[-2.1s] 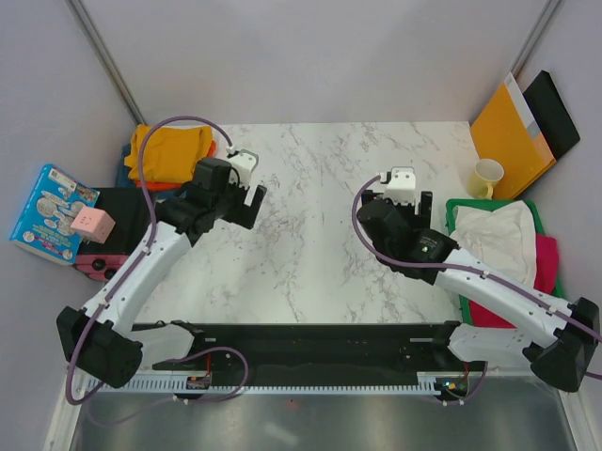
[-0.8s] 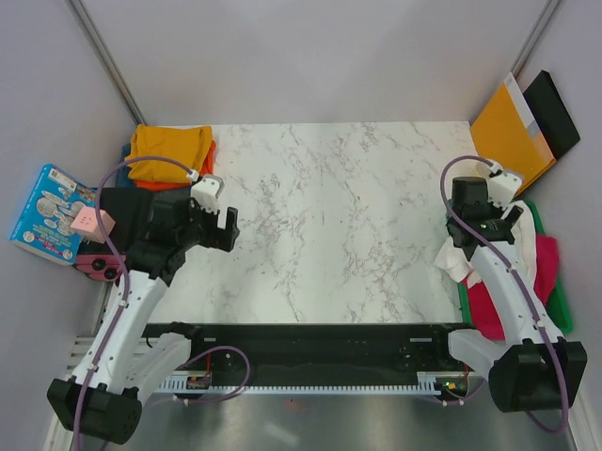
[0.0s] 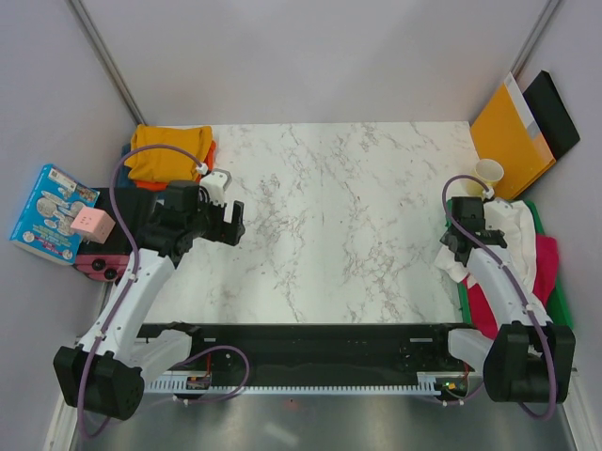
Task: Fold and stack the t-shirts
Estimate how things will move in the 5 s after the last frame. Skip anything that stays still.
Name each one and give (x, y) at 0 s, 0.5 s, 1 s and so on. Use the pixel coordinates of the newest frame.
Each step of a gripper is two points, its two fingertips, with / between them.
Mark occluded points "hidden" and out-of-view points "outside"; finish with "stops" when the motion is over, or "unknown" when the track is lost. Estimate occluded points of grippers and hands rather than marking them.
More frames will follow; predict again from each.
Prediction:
white t-shirt: (495, 251) (494, 249) (436, 229) (384, 231) (380, 245) (359, 261) (344, 272) stops
robot's left gripper: (214, 219)/(243, 229) (214, 220)/(243, 229) (216, 218)/(244, 228) (217, 211)/(246, 220) (211, 204)/(242, 210) (211, 207)/(242, 214) (216, 211)/(246, 219) (250, 223)/(273, 236) (264, 220)/(284, 231) (284, 224)/(284, 224) (273, 217)/(291, 229)
robot's right gripper: (455, 243)/(474, 255) (462, 238)/(462, 238) (369, 147)/(369, 147) (291, 167)/(291, 167) (252, 199)/(252, 199) (259, 223)/(263, 221) (273, 209)/(307, 201) (320, 214)/(355, 212) (332, 220)/(366, 220) (342, 232)/(376, 233) (350, 238)/(383, 240)

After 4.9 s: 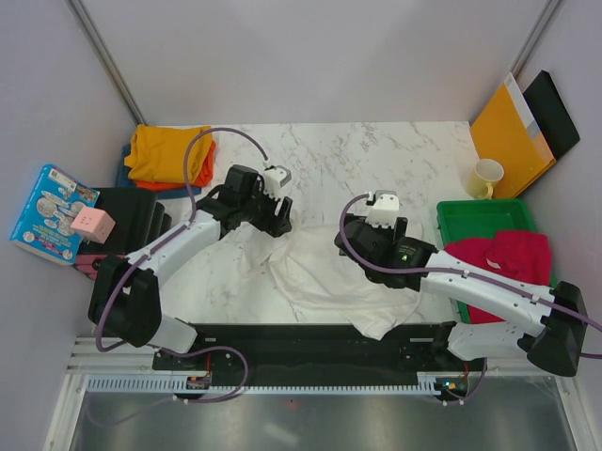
white t-shirt: (344, 272) (344, 272) (343, 271) (342, 270) (343, 269) (344, 267) (346, 263) (323, 157) (314, 130) (314, 142) (315, 155)
robot's left gripper: (273, 216)/(291, 228) (283, 227)/(283, 227) (274, 212)/(274, 212) (264, 216)/(264, 216) (260, 217)/(260, 217) (259, 218)/(259, 218) (254, 219)/(254, 219) (204, 130)/(204, 130) (209, 184)/(209, 184) (206, 169)/(206, 169) (198, 148)/(198, 148)
robot's right gripper: (349, 237)/(383, 240) (355, 238)/(388, 242) (391, 244)/(421, 254) (388, 254)/(411, 260) (389, 238)/(417, 248) (401, 219)/(424, 229) (412, 219)/(412, 219) (420, 99)/(420, 99) (421, 180)/(421, 180) (429, 178)/(429, 178) (433, 168)/(433, 168)

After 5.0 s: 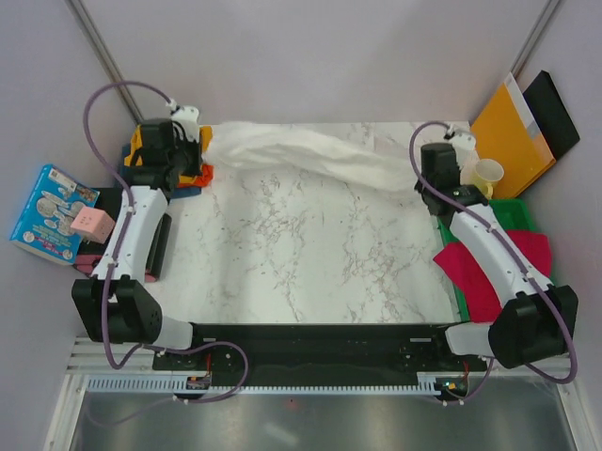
white t-shirt: (315, 156) (326, 198) (335, 236) stops
robot's left gripper: (200, 160)/(200, 160) (198, 224)/(223, 230) (204, 209)/(228, 214) (207, 215)/(229, 219) (204, 215)/(227, 219) (203, 216)/(226, 219) (203, 216)/(226, 219) (205, 217)/(227, 220) (205, 218)/(227, 221) (206, 220)/(229, 222) (214, 218)/(232, 220)
robot's right gripper: (431, 181)/(431, 181) (425, 231)/(445, 240) (403, 228)/(422, 233) (383, 209)/(401, 212) (377, 194)/(394, 196) (383, 202)/(401, 205) (409, 200)/(426, 205) (410, 210)/(421, 214) (415, 212)/(415, 212) (415, 187)/(415, 187) (419, 203)/(419, 203)

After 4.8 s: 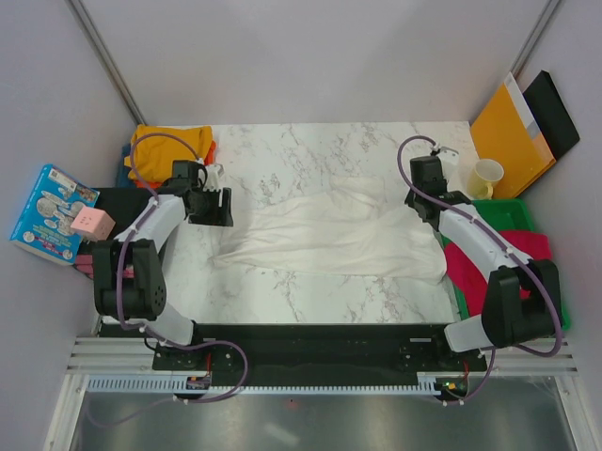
white t-shirt: (336, 235) (336, 235) (336, 235) (334, 235) (331, 233) (329, 233) (312, 193) (318, 180) (307, 194) (304, 161) (324, 164)
robot's left gripper: (212, 222)/(232, 223) (221, 209)/(232, 210) (225, 215)/(235, 216) (228, 211)/(228, 211) (218, 189)/(219, 189) (222, 208)/(222, 208) (180, 128)/(180, 128) (155, 156)/(155, 156) (178, 153)/(178, 153) (172, 81)/(172, 81) (125, 115)/(125, 115)
robot's right gripper: (419, 198)/(419, 198) (418, 206)/(418, 206) (419, 206)/(419, 206) (419, 208)/(419, 208) (421, 195)/(421, 195) (421, 198)/(421, 198) (443, 137)/(443, 137) (485, 131)/(485, 131) (451, 134)/(451, 134) (449, 67)/(449, 67) (501, 82)/(501, 82)

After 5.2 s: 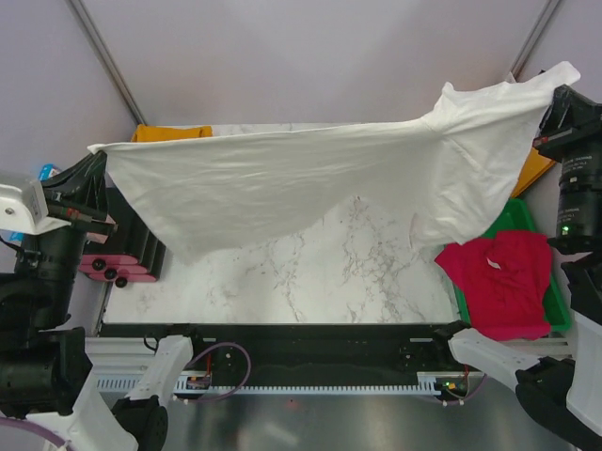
white t-shirt: (334, 175) (318, 242) (311, 261) (316, 247) (312, 222) (312, 220) (309, 223) (308, 229) (308, 238) stops
robot's left gripper: (101, 145)/(101, 145) (154, 154)/(154, 154) (203, 181)/(203, 181) (210, 165)/(210, 165) (212, 147)/(212, 147) (219, 140)/(219, 140) (214, 146)/(214, 146) (215, 173)/(215, 173) (207, 173)/(207, 173) (208, 167)/(208, 167) (212, 185)/(212, 185)
robot's right gripper: (562, 83)/(562, 83) (482, 108)/(482, 108) (419, 149)/(419, 149) (398, 138)/(398, 138) (394, 123)/(394, 123) (399, 122)/(399, 122) (392, 151)/(392, 151) (398, 194)/(398, 194) (409, 206)/(409, 206) (410, 218)/(410, 218) (411, 230)/(411, 230)

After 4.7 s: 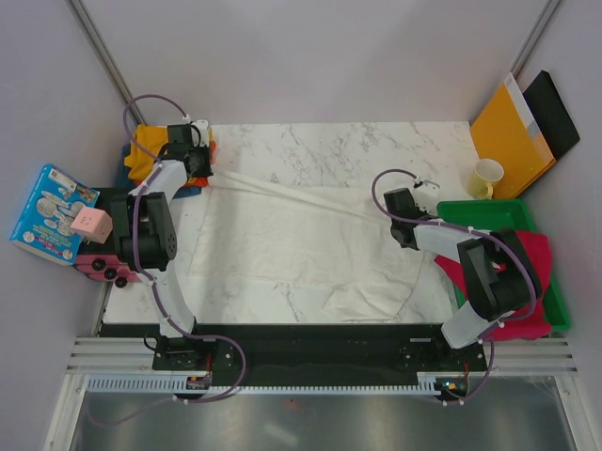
white t-shirt: (309, 241) (310, 243) (311, 244) (311, 244) (310, 247) (307, 254) (306, 255) (306, 256) (307, 254) (311, 248) (324, 222)
robot's left gripper: (209, 171)/(209, 171) (209, 193)/(216, 193) (203, 173)/(225, 175) (226, 181)/(241, 183) (227, 188)/(241, 190) (228, 195)/(241, 196) (229, 195)/(244, 197) (233, 192)/(246, 193) (238, 197)/(251, 199) (240, 196)/(253, 197) (246, 177)/(258, 178)
robot's right gripper: (409, 225)/(409, 225) (412, 232)/(412, 232) (397, 196)/(419, 205) (389, 197)/(396, 199) (374, 205)/(376, 206) (371, 223)/(371, 223) (364, 216)/(390, 220) (390, 217)/(413, 224) (391, 234)/(412, 241) (394, 213)/(396, 213) (404, 182)/(407, 183)

